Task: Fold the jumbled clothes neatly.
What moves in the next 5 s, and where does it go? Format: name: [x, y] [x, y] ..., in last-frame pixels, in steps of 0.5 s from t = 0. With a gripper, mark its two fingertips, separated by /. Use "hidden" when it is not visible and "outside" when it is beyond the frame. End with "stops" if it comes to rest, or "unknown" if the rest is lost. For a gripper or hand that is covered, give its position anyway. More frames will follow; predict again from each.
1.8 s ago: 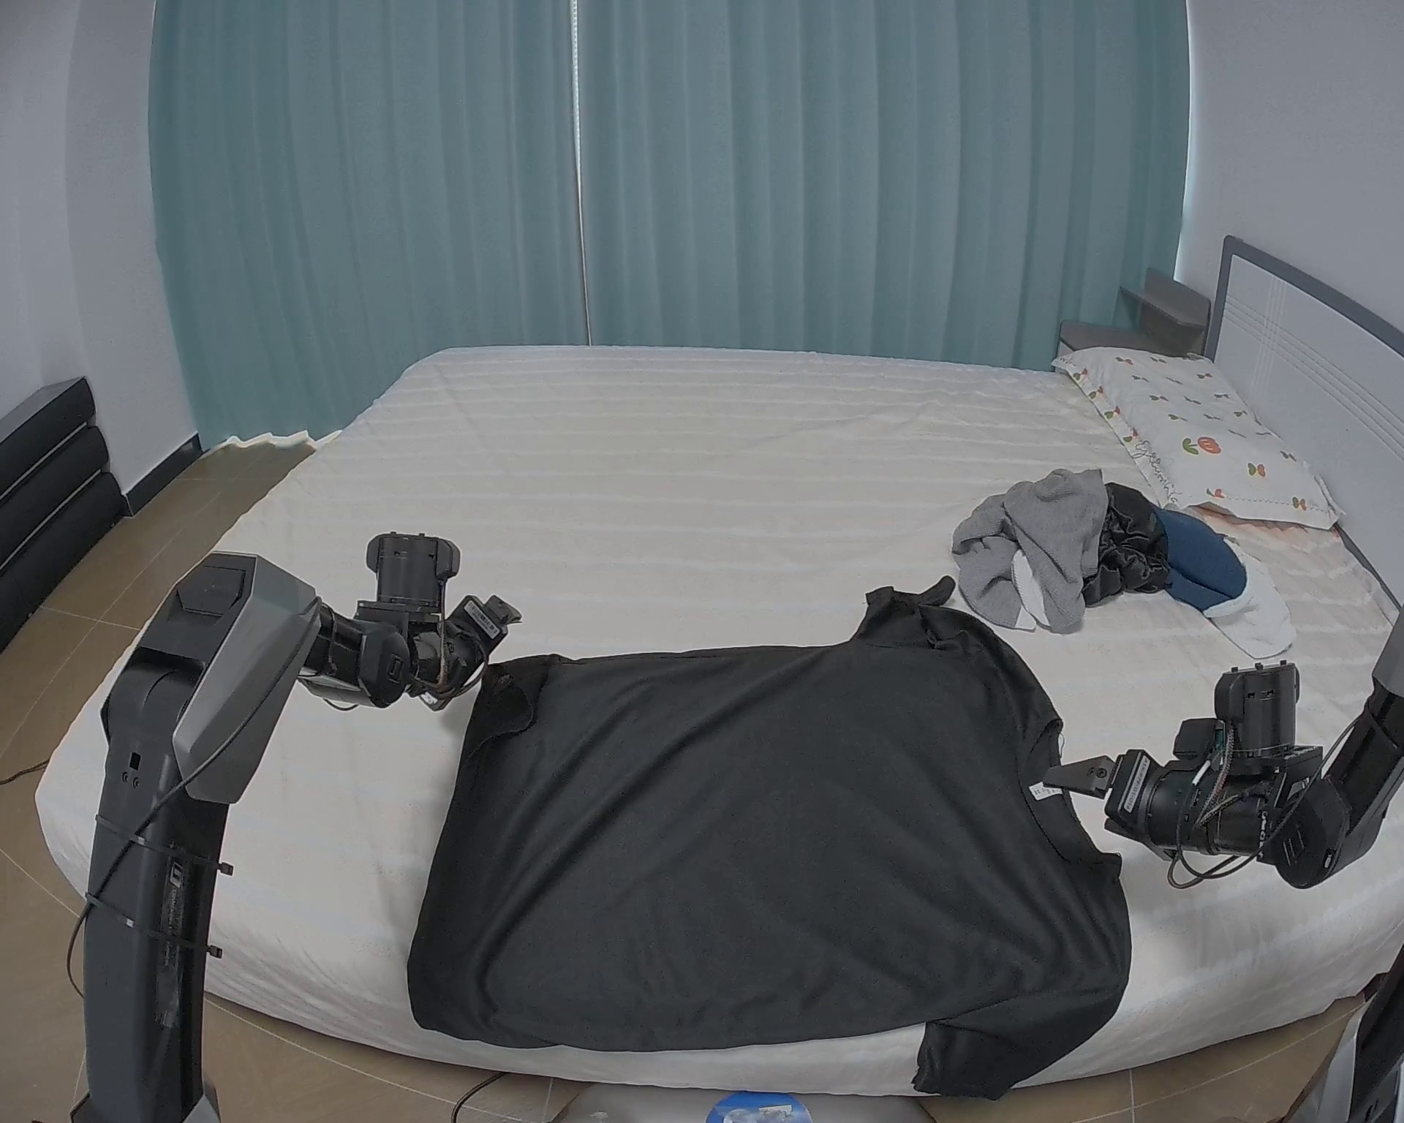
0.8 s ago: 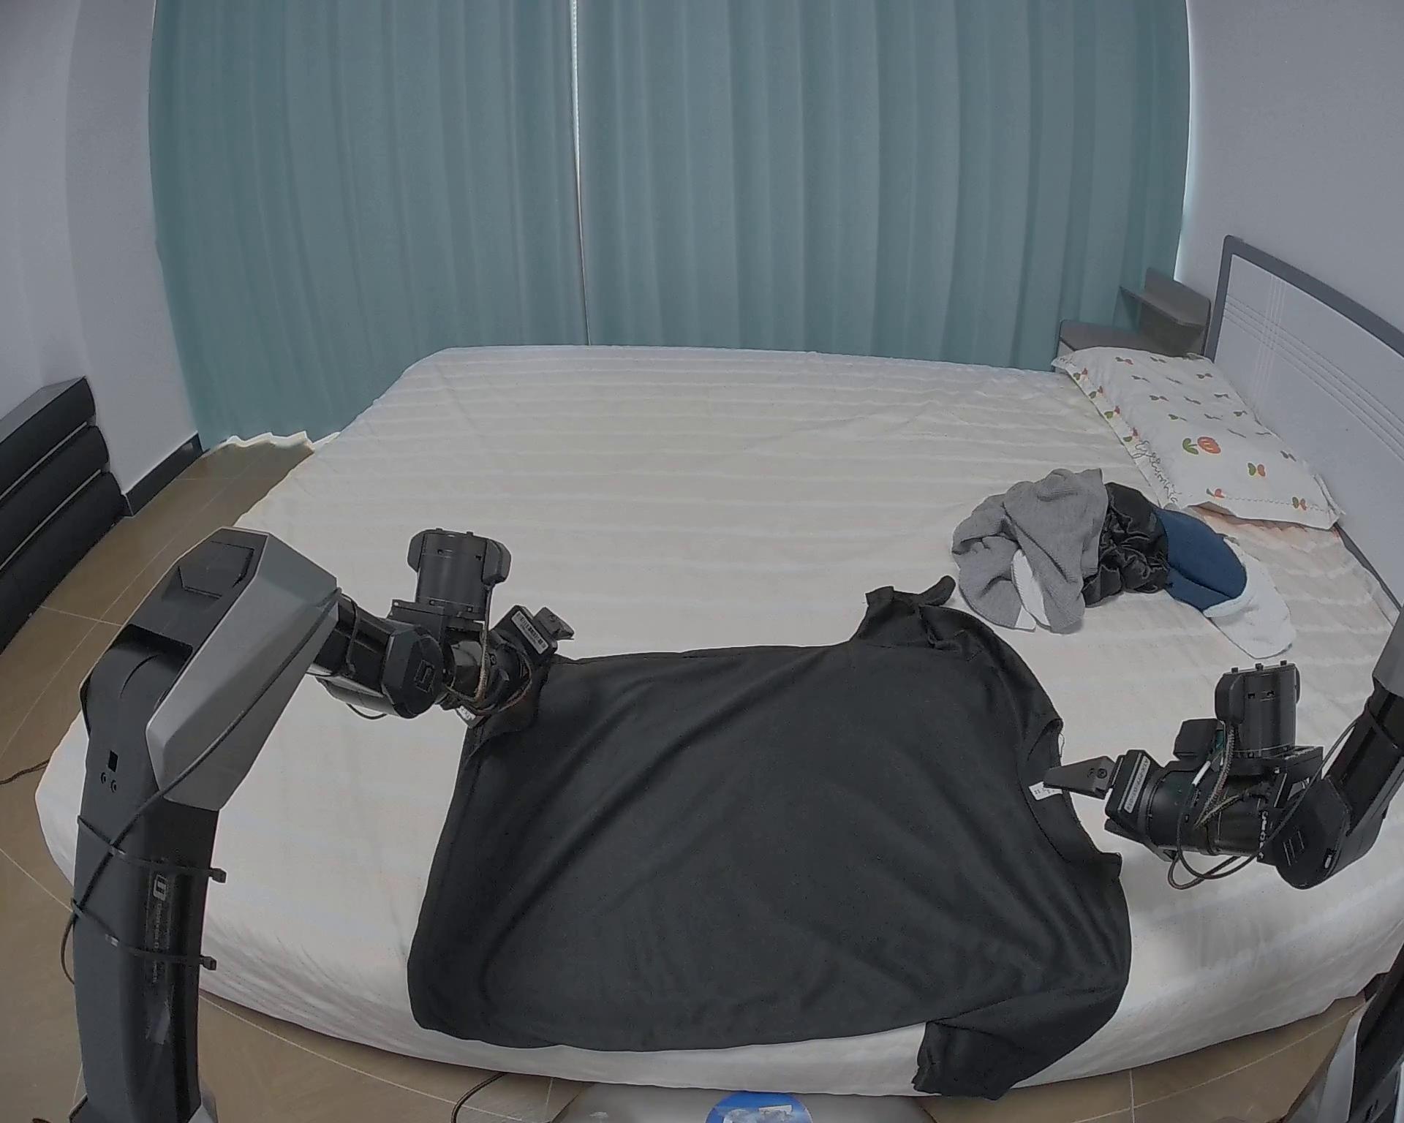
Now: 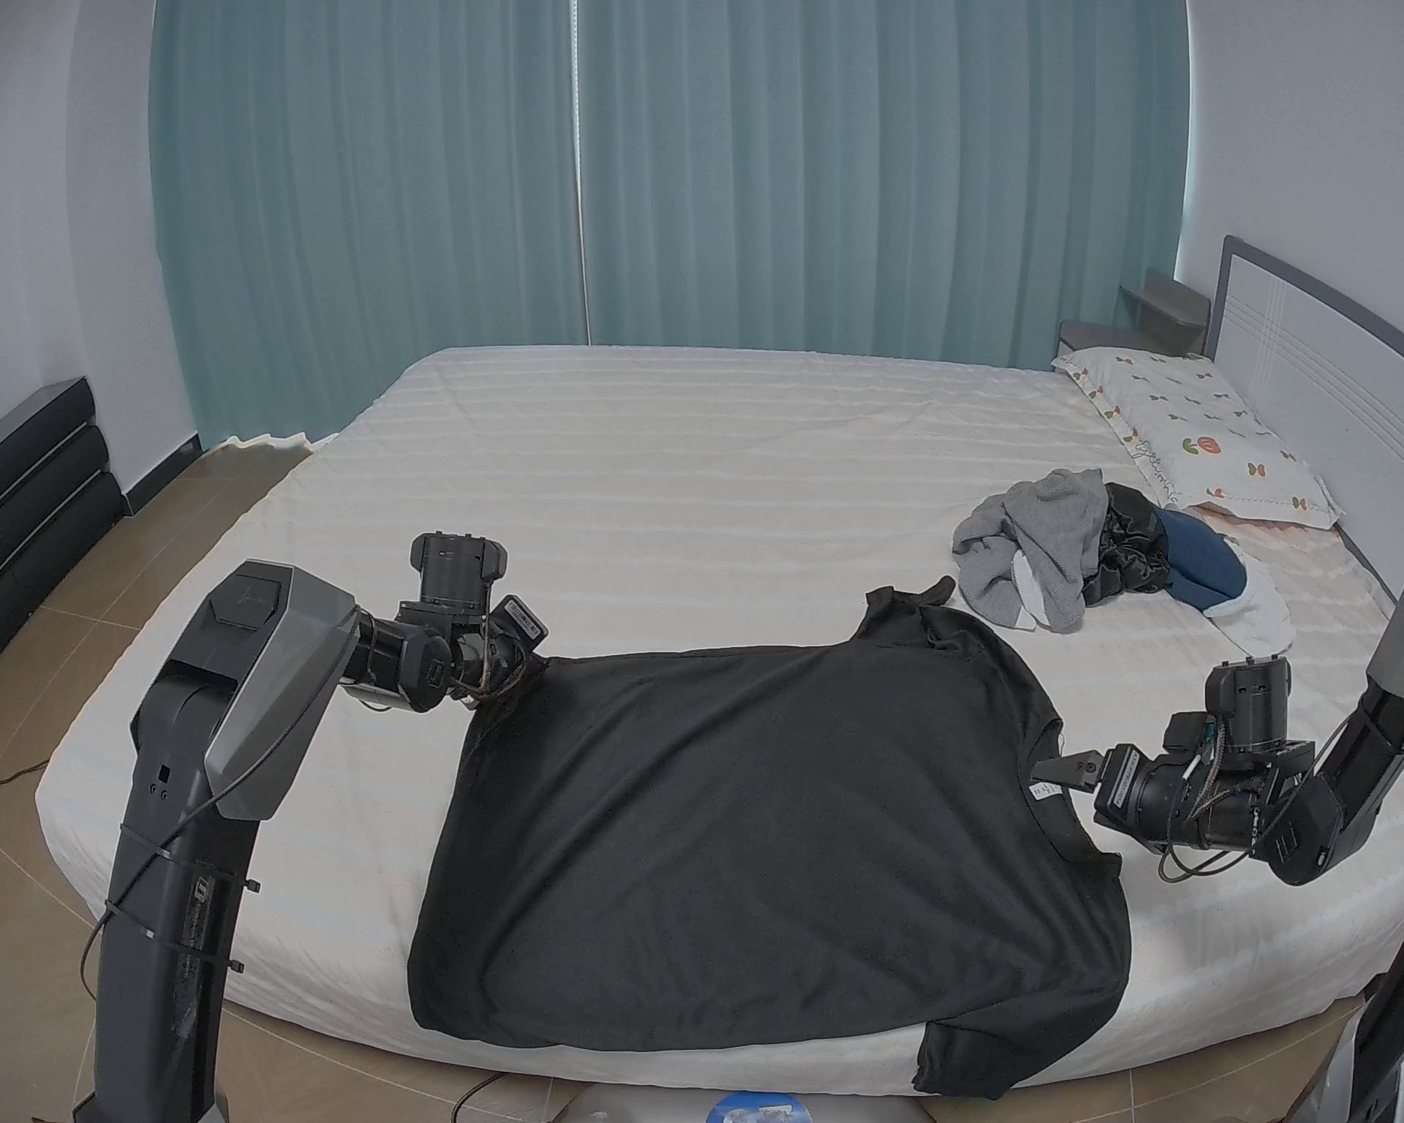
black T-shirt: [777, 842] [771, 834] [767, 828] [766, 827] [768, 818] [772, 798] [774, 806] [776, 815] [777, 816] [777, 803] [775, 778]
robot's left gripper: [517, 651]/[520, 647] [482, 609]/[485, 605] [480, 587]/[484, 584] [484, 588]/[487, 584] [486, 576]/[489, 572] [479, 568]/[482, 564] [490, 590]/[494, 586] [464, 650]/[522, 594] [443, 680]/[505, 619] [429, 776]/[496, 705] [436, 875]/[498, 797]
robot's right gripper: [1038, 757]/[1097, 801] [1017, 651]/[1075, 699] [982, 615]/[1040, 657] [975, 628]/[1023, 649] [1017, 607]/[1021, 609] [1033, 570]/[1036, 572] [1027, 586]/[1031, 588] [1004, 593]/[1060, 632] [1043, 624]/[1096, 670] [1076, 734]/[1125, 783] [1099, 793]/[1145, 842]

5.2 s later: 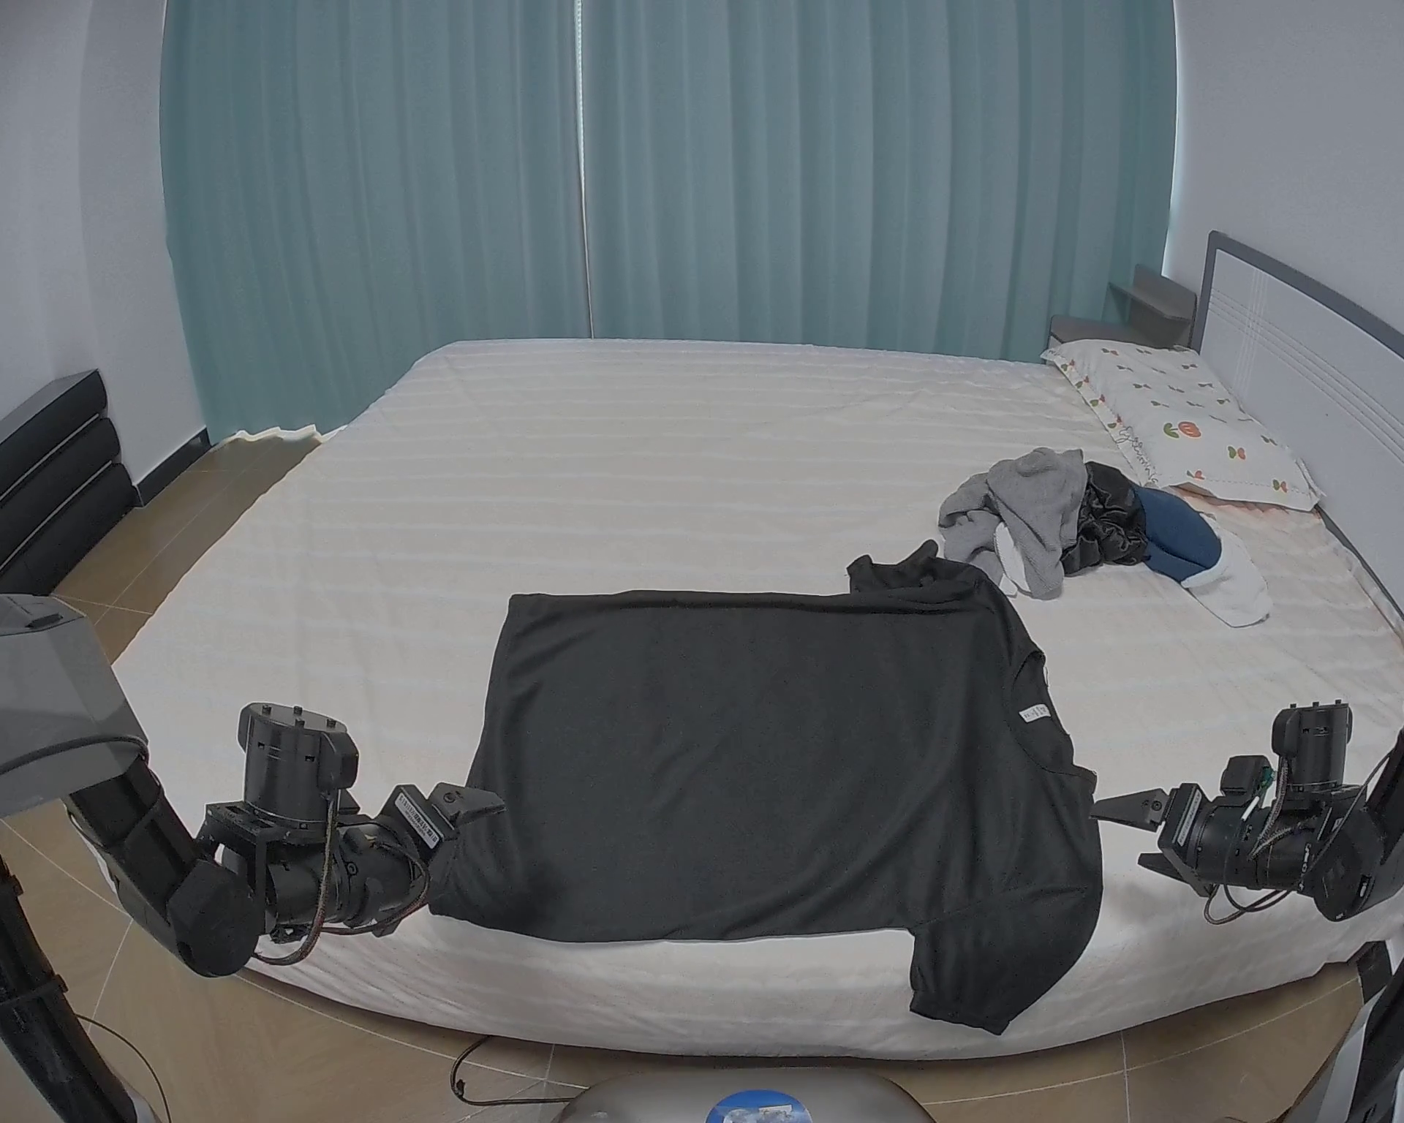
black T-shirt: [774, 761] [757, 759] [715, 765] [715, 767] [715, 768] [715, 768] [713, 768] [713, 768] [713, 768] [718, 775] [721, 782]
robot's left gripper: [440, 887]/[497, 805] [443, 893]/[499, 811] [391, 907]/[455, 848] [363, 927]/[428, 879] [361, 929]/[430, 889] [377, 907]/[407, 887] [376, 909]/[380, 906] [373, 909]/[377, 907] [373, 912]/[377, 909] [370, 925]/[374, 923] [364, 945]/[368, 944]
robot's right gripper: [1098, 803]/[1144, 851] [1090, 822]/[1138, 865] [1085, 827]/[1134, 869] [1081, 834]/[1131, 876] [1081, 834]/[1131, 875] [1081, 833]/[1131, 875] [1064, 853]/[1117, 890] [1017, 873]/[1078, 902] [1029, 887]/[1046, 893] [1068, 918]/[1072, 919] [1083, 904]/[1087, 904]

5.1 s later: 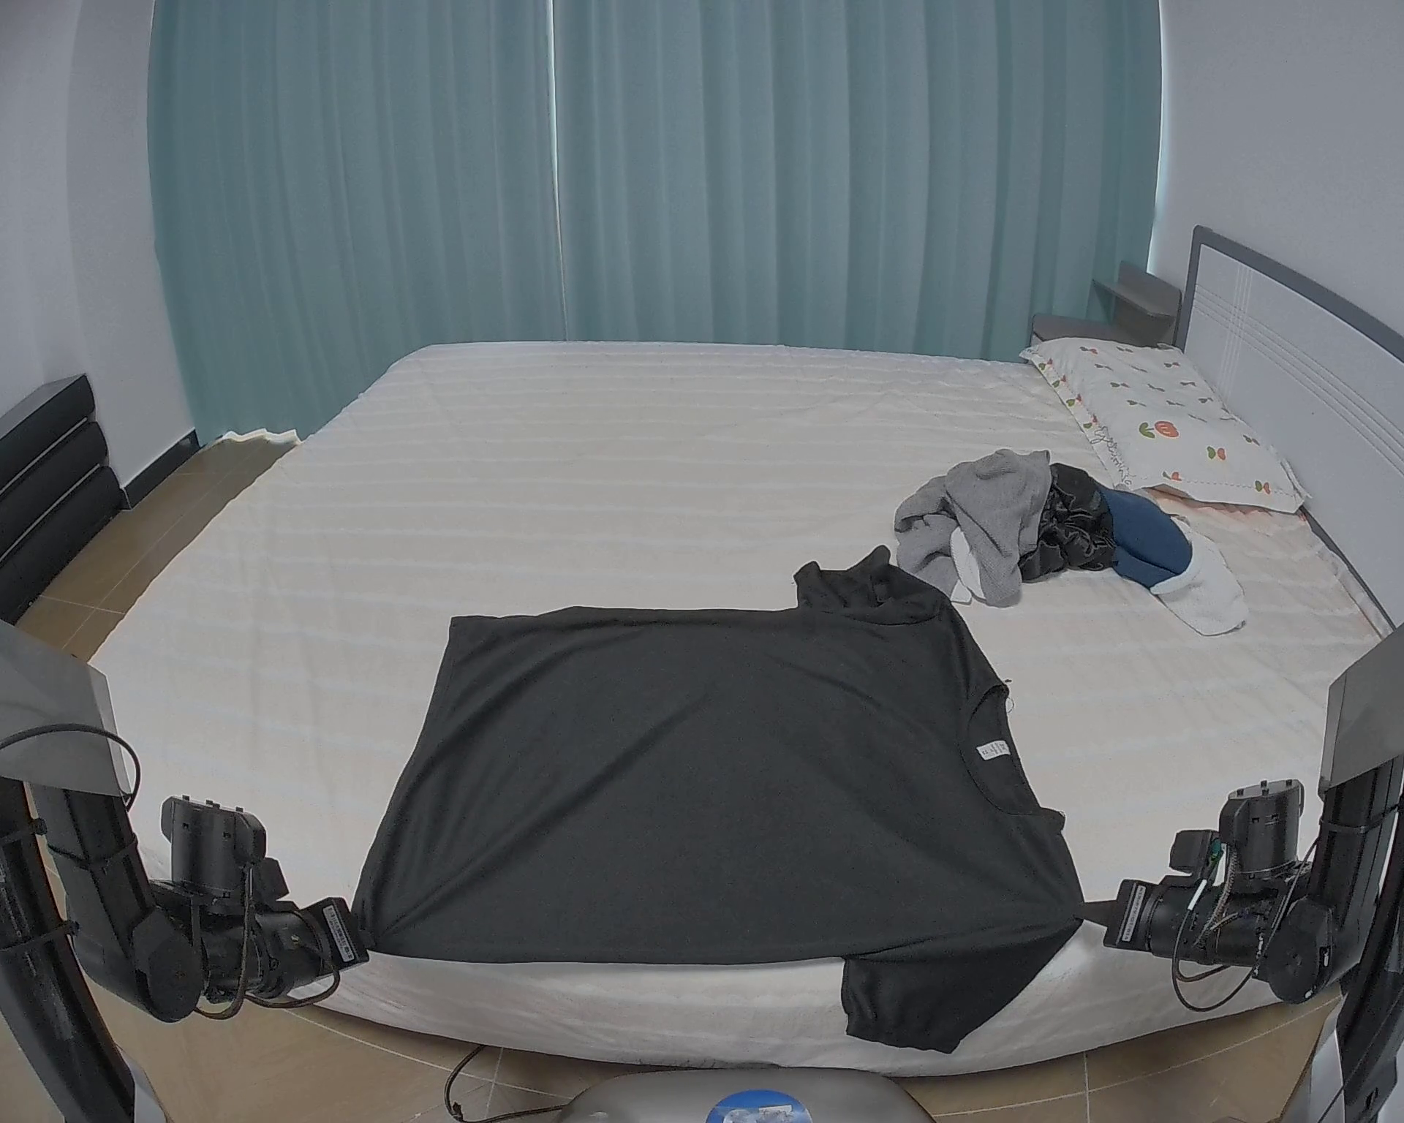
black T-shirt: [722, 783] [720, 774] [720, 774] [720, 774] [720, 774] [720, 775] [722, 778] [723, 788] [724, 798] [725, 819] [723, 838]
robot's left gripper: [365, 937]/[369, 936] [366, 893]/[370, 890] [370, 885]/[373, 882] [370, 887]/[374, 884] [370, 889]/[374, 885] [370, 890]/[374, 887] [366, 904]/[370, 902] [353, 919]/[358, 917] [351, 955]/[356, 954] [349, 998]/[354, 998] [336, 1027]/[341, 1028]
robot's right gripper: [1084, 896]/[1087, 896] [1058, 812]/[1062, 813] [1014, 803]/[1074, 818] [1016, 876]/[1073, 882] [973, 901]/[1034, 900] [1004, 907]/[1008, 907] [1043, 923]/[1046, 923] [1058, 967]/[1061, 967] [1083, 985]/[1086, 985] [1095, 1004]/[1098, 1003] [1108, 1018]/[1111, 1017]

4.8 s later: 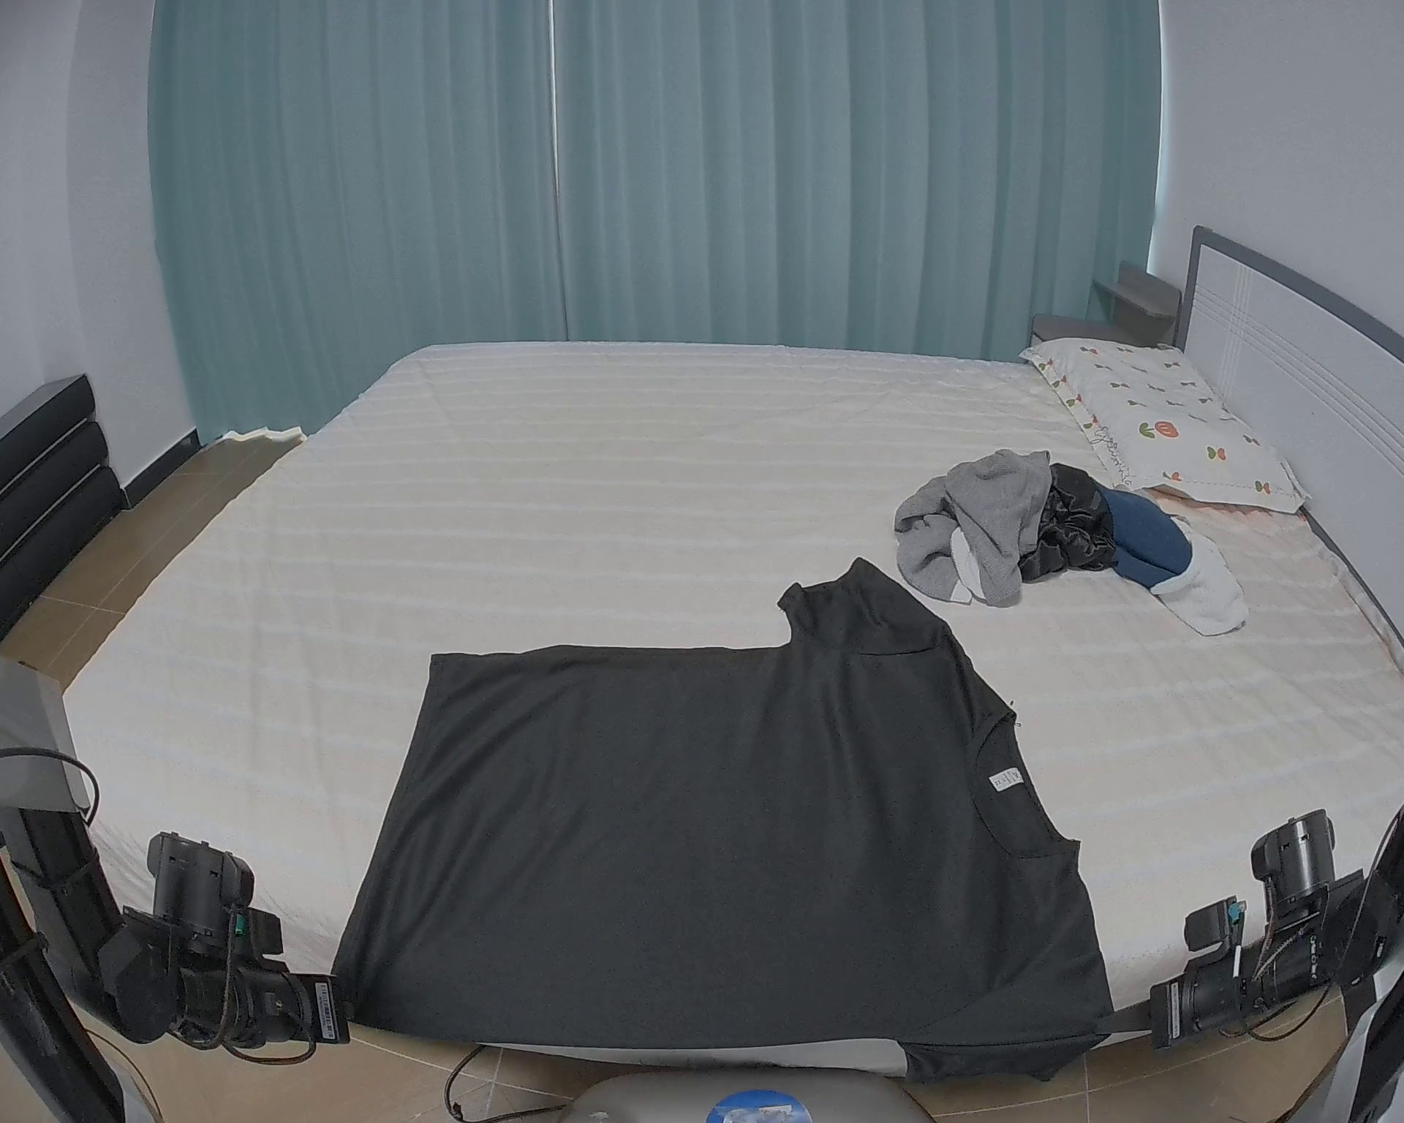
black T-shirt: [724, 836] [722, 842] [726, 812] [728, 794] [728, 793] [728, 792] [728, 792] [728, 792] [730, 790] [735, 792] [741, 795]
robot's left gripper: [342, 1014]/[346, 1015] [331, 999]/[336, 999] [339, 873]/[343, 871] [362, 843]/[366, 840] [376, 838]/[380, 835] [377, 852]/[408, 828] [344, 854]/[407, 792] [334, 848]/[393, 778] [341, 850]/[396, 777] [392, 867]/[449, 791] [424, 852]/[486, 782]
robot's right gripper: [1102, 1019]/[1106, 1017] [1111, 983]/[1114, 981] [1104, 857]/[1108, 857] [1083, 819]/[1086, 819] [1051, 793]/[1054, 793] [1009, 786]/[1051, 795] [1024, 767]/[1082, 806] [1042, 768]/[1093, 825] [1040, 775]/[1091, 832] stops

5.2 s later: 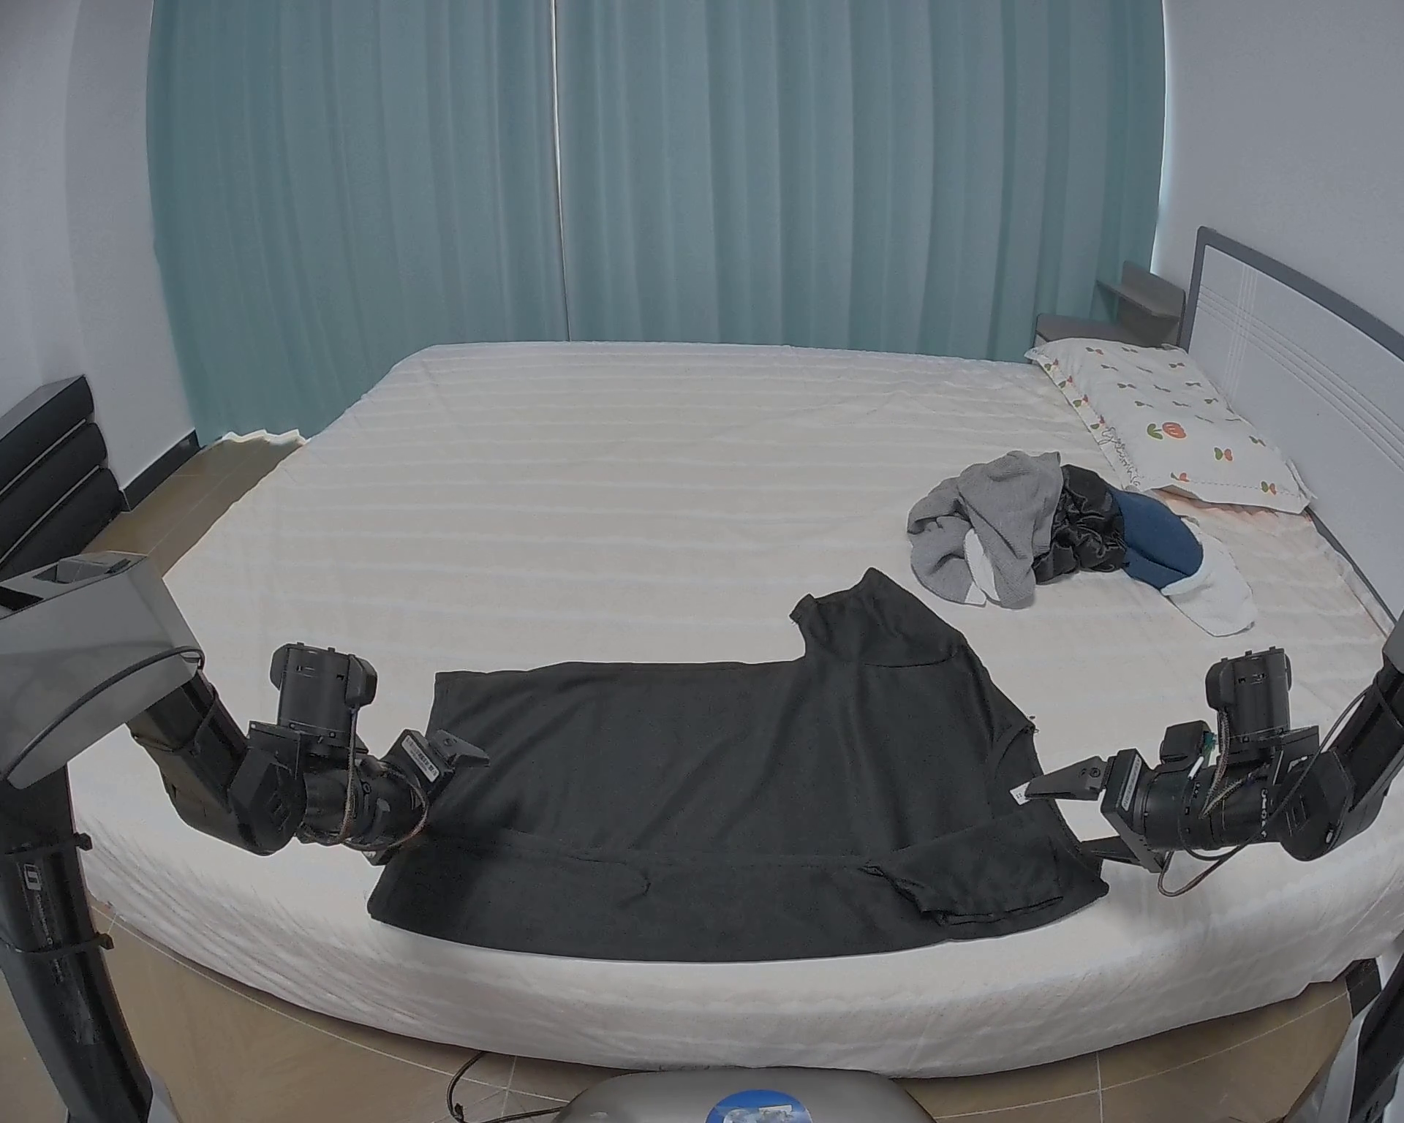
robot's left gripper: [424, 833]/[481, 758] [388, 797]/[431, 711] [389, 838]/[454, 783] [418, 831]/[443, 811] [403, 821]/[406, 817] [384, 827]/[441, 772] [405, 830]/[456, 785] [412, 823]/[416, 819] [402, 821]/[406, 817] stops
robot's right gripper: [1032, 781]/[1085, 836] [1028, 785]/[1081, 840] [1029, 788]/[1082, 842] [1029, 790]/[1082, 844] [1027, 769]/[1082, 820] [1017, 768]/[1075, 814] [994, 765]/[1054, 809] [998, 772]/[1061, 809] [998, 808]/[1064, 819] [983, 795]/[1045, 806] [1022, 808]/[1026, 809]

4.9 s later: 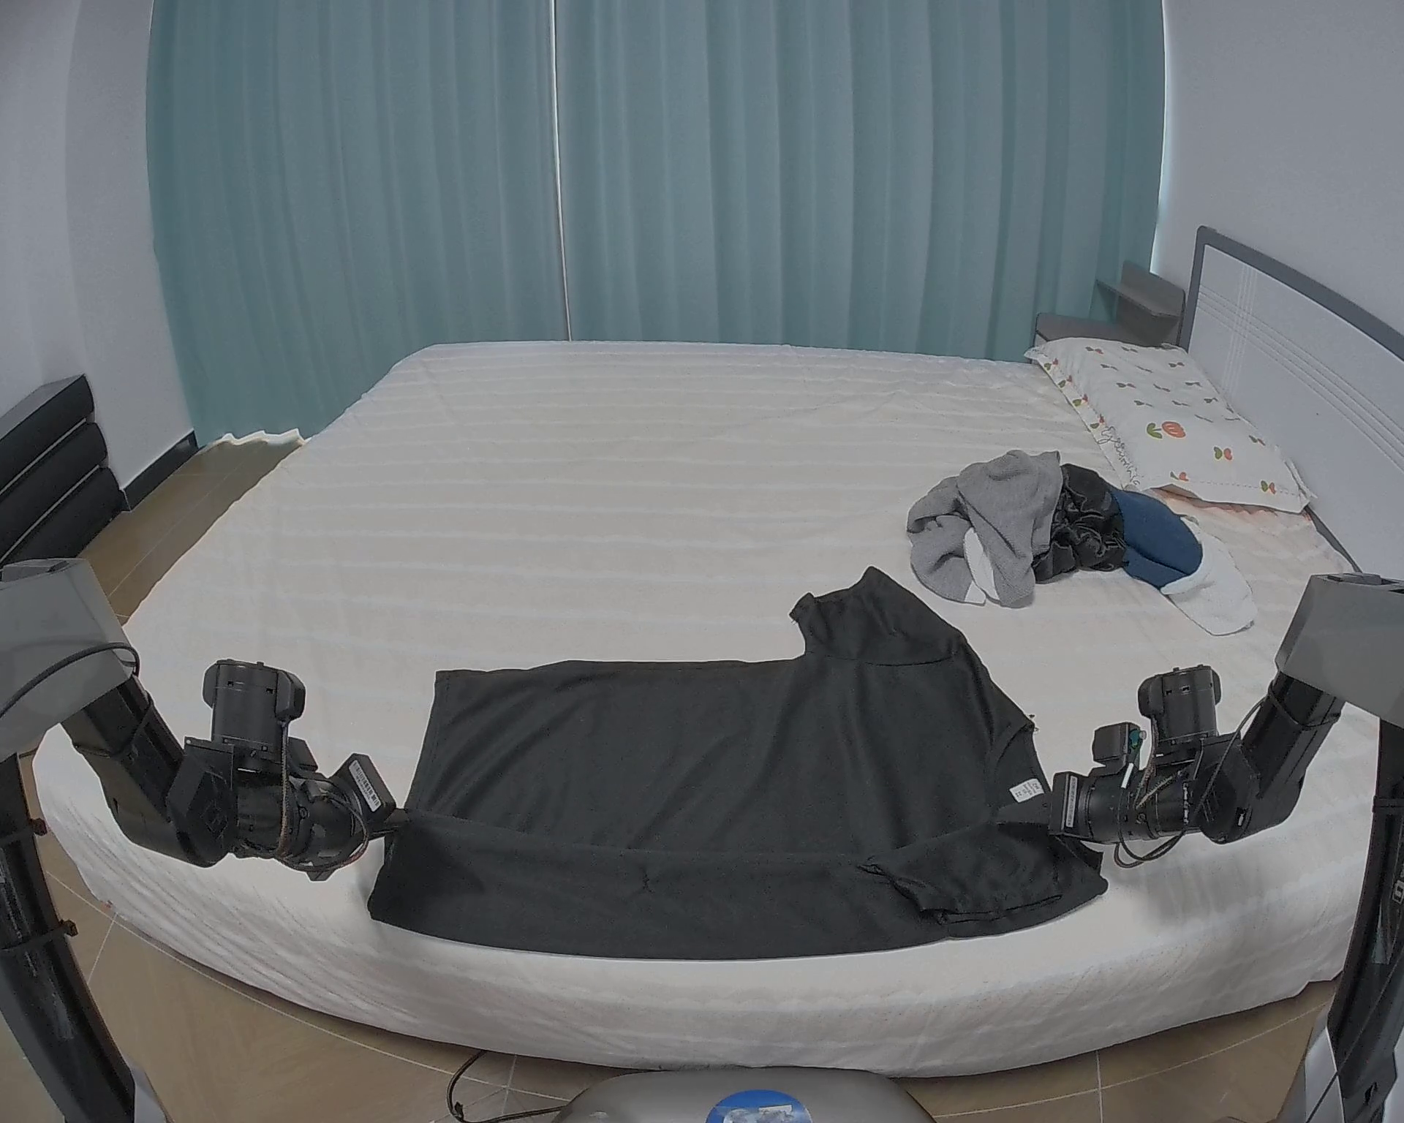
robot's left gripper: [400, 823]/[404, 820] [396, 822]/[400, 819] [374, 828]/[377, 824] [352, 849]/[356, 845] [345, 846]/[349, 842] [375, 829]/[379, 825] [389, 824]/[392, 820] [403, 826]/[407, 822] [379, 849]/[435, 794] [360, 855]/[417, 781] [353, 846]/[408, 771]
robot's right gripper: [1011, 806]/[1026, 810] [1045, 804]/[1048, 805] [1084, 793]/[1086, 793] [1112, 784]/[1114, 784] [1113, 788]/[1115, 788] [1082, 766]/[1085, 767] [1047, 773]/[1050, 774] [1040, 768]/[1043, 769] [1011, 765]/[1066, 781] [1060, 737]/[1107, 787] [1064, 748]/[1111, 801]

